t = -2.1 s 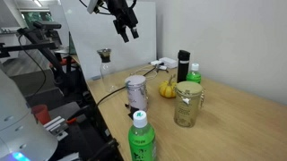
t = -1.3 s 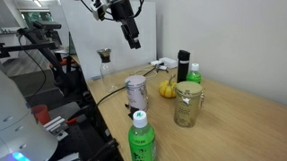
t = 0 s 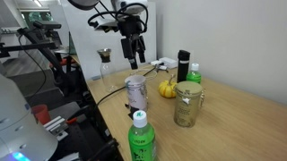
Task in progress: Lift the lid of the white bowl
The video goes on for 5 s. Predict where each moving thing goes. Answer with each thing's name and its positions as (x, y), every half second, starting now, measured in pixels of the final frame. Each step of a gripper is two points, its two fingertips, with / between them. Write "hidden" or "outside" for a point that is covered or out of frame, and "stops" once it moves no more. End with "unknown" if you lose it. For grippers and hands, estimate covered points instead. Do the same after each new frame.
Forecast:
gripper: (136, 68)/(143, 62) (135, 69)/(142, 63) (129, 76)/(141, 69) (130, 76)/(145, 68) (134, 81)/(148, 73) (134, 87)/(149, 79) (136, 89)/(150, 81) (137, 91)/(151, 83) (136, 92)/(150, 83) (136, 92)/(148, 84) (141, 91)/(146, 88)

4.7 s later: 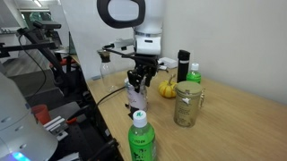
gripper: (138, 92)/(147, 86) (144, 90)/(147, 88) (145, 91)/(145, 91) (143, 92)/(147, 90) (139, 92)/(149, 85) (142, 89)/(146, 86) (142, 88)/(147, 85) (143, 85)/(146, 83) (143, 85)/(146, 82) (143, 82)/(146, 80) (143, 80)/(145, 78)

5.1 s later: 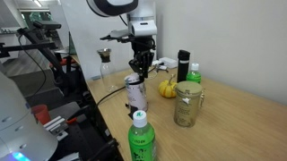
gripper: (143, 80)/(145, 78) (143, 79)/(145, 76) (143, 77)/(145, 75) (142, 75)/(145, 73) (142, 74)/(144, 72) (141, 72)/(143, 70) stops

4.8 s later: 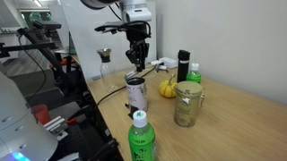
white canister lid: (132, 74) (132, 74) (132, 74) (131, 73) (131, 72) (130, 72) (129, 71) (129, 71) (128, 70) stops
gripper: (140, 71)/(143, 69) (140, 71)/(143, 69) (140, 71)/(143, 69) (139, 69)/(141, 67) (137, 67)/(139, 65) (135, 65)/(137, 64) (133, 64)/(135, 63) (133, 64)/(135, 62) (131, 62)/(133, 60) (130, 61)/(132, 59) (127, 60)/(129, 58)

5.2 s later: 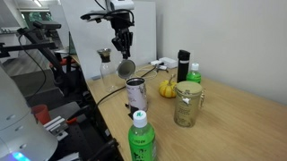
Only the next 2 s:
gripper: (126, 59)/(128, 57) (125, 54)/(127, 53) (125, 48)/(127, 46) (114, 42)/(116, 40) (111, 42)/(114, 39)

